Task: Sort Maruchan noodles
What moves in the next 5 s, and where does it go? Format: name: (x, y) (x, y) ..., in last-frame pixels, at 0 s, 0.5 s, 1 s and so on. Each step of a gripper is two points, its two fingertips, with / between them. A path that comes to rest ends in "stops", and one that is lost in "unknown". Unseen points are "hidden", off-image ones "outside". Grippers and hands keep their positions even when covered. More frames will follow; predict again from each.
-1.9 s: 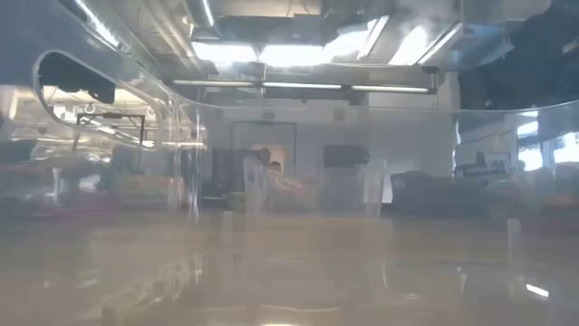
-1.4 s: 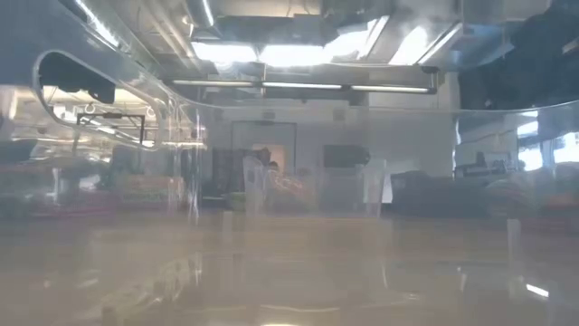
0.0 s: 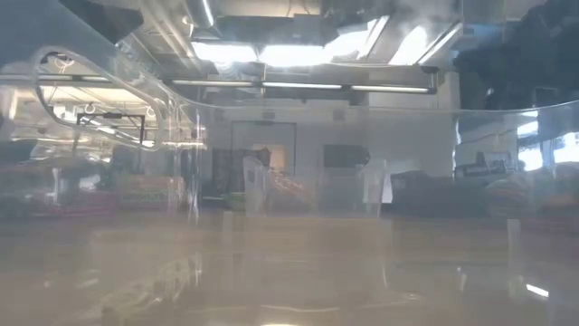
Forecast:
robot's left gripper: (143, 17)/(143, 16) (158, 34)/(158, 33) (207, 37)/(207, 37) (252, 61)/(253, 61) (276, 122)/(283, 117) (279, 131)/(286, 127) (261, 159)/(270, 152) (271, 177)/(280, 169) (271, 177)/(280, 170) (277, 165)/(285, 157) (275, 165)/(283, 158)
robot's right gripper: (458, 51)/(456, 54) (448, 73)/(448, 75) (447, 72)/(446, 73) (447, 69)/(446, 71) (445, 73)/(445, 79) (439, 77)/(446, 85) (439, 85)/(446, 96) (439, 95)/(445, 104) (439, 94)/(445, 105) (439, 94)/(445, 105) (435, 95)/(441, 107)

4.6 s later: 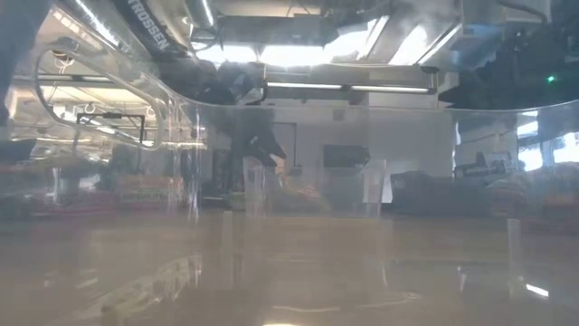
large clear plastic bin: (326, 181) (326, 181) (326, 181) (326, 181) (326, 181) (326, 181) (319, 181) (308, 183) (306, 187) (304, 191) (304, 193)
yellow Maruchan noodle packet: (299, 197) (299, 197) (299, 197) (299, 197) (299, 197) (299, 197) (299, 197) (299, 197) (302, 193) (306, 189) (308, 166)
robot's left gripper: (277, 162)/(285, 155) (275, 165)/(283, 158) (277, 164)/(285, 157) (277, 164)/(285, 157) (269, 168)/(279, 162) (271, 176)/(281, 169) (275, 177)/(284, 170) (281, 183)/(292, 172) (288, 184)/(297, 172) (288, 184)/(296, 174) (296, 173)/(296, 173)
robot's right gripper: (439, 93)/(445, 105) (433, 95)/(439, 107) (409, 83)/(417, 91) (373, 113)/(383, 118) (344, 144)/(355, 148) (325, 165)/(336, 171) (325, 175)/(335, 181) (321, 182)/(331, 188) (314, 178)/(323, 186) (310, 173)/(317, 181) (309, 172)/(318, 179)

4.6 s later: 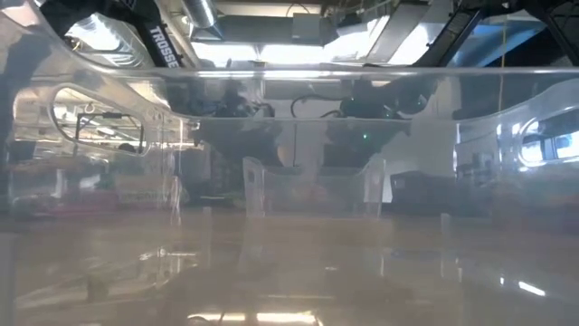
yellow Maruchan noodle packet: (307, 188) (309, 161) (311, 133) (311, 107) (306, 86) (307, 79) (313, 71) (316, 77) (313, 75) (341, 83) (359, 108)
robot's left gripper: (289, 182)/(295, 175) (296, 172)/(296, 172) (298, 120)/(298, 120) (299, 78)/(299, 78) (291, 52)/(291, 52) (295, 44)/(295, 44) (297, 31)/(297, 31) (303, 41)/(303, 41) (304, 38)/(304, 38) (293, 39)/(293, 34) (226, 122)/(222, 116)
robot's right gripper: (309, 173)/(317, 180) (311, 168)/(319, 175) (341, 119)/(347, 126) (373, 95)/(375, 106) (372, 96)/(369, 108) (367, 66)/(359, 84) (355, 11)/(346, 37) (325, 45)/(321, 68) (320, 63)/(317, 76) (339, 59)/(338, 66) (369, 115)/(372, 116)

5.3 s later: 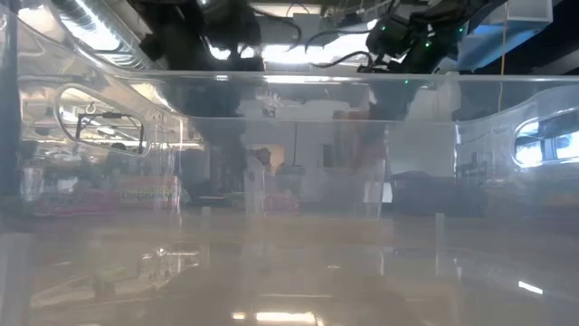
small clear plastic bin: (315, 190) (321, 189) (327, 188) (295, 188) stops
yellow Maruchan noodle packet: (358, 139) (367, 149) (375, 152) (375, 155) (348, 99) (334, 66) (330, 55) (329, 52) (330, 54) (311, 64) (297, 87)
robot's left gripper: (246, 169)/(244, 167) (250, 178)/(252, 179) (259, 170)/(262, 170) (264, 165)/(267, 165) (255, 104)/(258, 103) (285, 49)/(288, 38) (309, 45)/(313, 30) (322, 62)/(327, 51) (324, 58)/(326, 52) (301, 60)/(303, 55) (279, 78)/(278, 75)
robot's right gripper: (361, 138)/(363, 139) (372, 148)/(373, 148) (375, 148)/(376, 150) (370, 145)/(371, 147) (356, 83)/(357, 87) (337, 61)/(337, 66) (336, 38)/(334, 44) (335, 40)/(334, 46) (336, 37)/(333, 50) (381, 45)/(376, 61) (390, 66)/(384, 80)

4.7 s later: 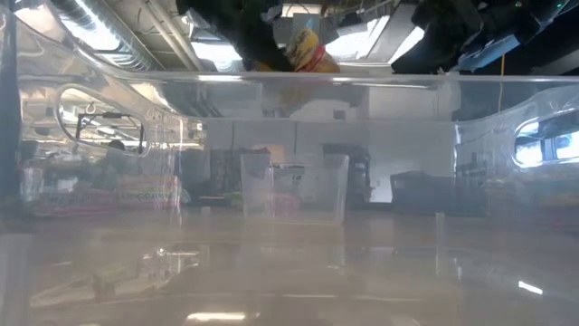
yellow Maruchan noodle packet: (298, 71) (296, 98) (295, 125) (299, 139) (301, 153) (300, 168) (299, 184) stops
robot's left gripper: (290, 76)/(291, 72) (280, 93)/(280, 90) (289, 128)/(288, 125) (298, 137)/(297, 134) (294, 152)/(293, 150) (293, 175)/(292, 174) (293, 175)/(292, 176) (298, 152)/(298, 154) (290, 120)/(290, 124) (230, 54)/(231, 51) (200, 56)/(201, 50)
robot's right gripper: (392, 62)/(385, 77) (389, 69)/(385, 82) (389, 71)/(385, 84) (389, 71)/(385, 84) (390, 70)/(385, 83) (390, 70)/(385, 83) (391, 72)/(386, 85) (391, 73)/(387, 86) (391, 73)/(386, 86) (389, 47)/(380, 63) (369, 54)/(364, 70)

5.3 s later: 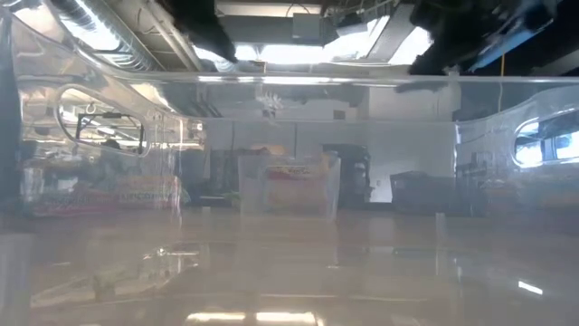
large clear plastic bin: (304, 196) (304, 196) (304, 196) (304, 196) (298, 193) (291, 191) stops
yellow Maruchan noodle packet: (548, 199) (548, 199) (548, 199) (548, 199) (548, 199) (548, 199) (548, 199) (531, 131) (510, 77) (465, 73) (414, 65)
robot's left gripper: (241, 60)/(240, 54) (267, 57)/(263, 48) (269, 51)/(264, 42) (269, 52)/(265, 43) (268, 53)/(265, 44) (267, 55)/(264, 46) (266, 57)/(263, 48) (266, 56)/(263, 48) (266, 57)/(263, 47) (268, 58)/(267, 47) (310, 63)/(313, 43)
robot's right gripper: (411, 67)/(399, 88) (471, 35)/(463, 69) outside/(490, 46) (567, 148)/(524, 142) (568, 187)/(535, 166) (563, 208)/(534, 179) (552, 191)/(547, 184) (517, 113)/(515, 111) (490, 42)/(488, 45) (452, 46)/(449, 50) (411, 21)/(407, 26)

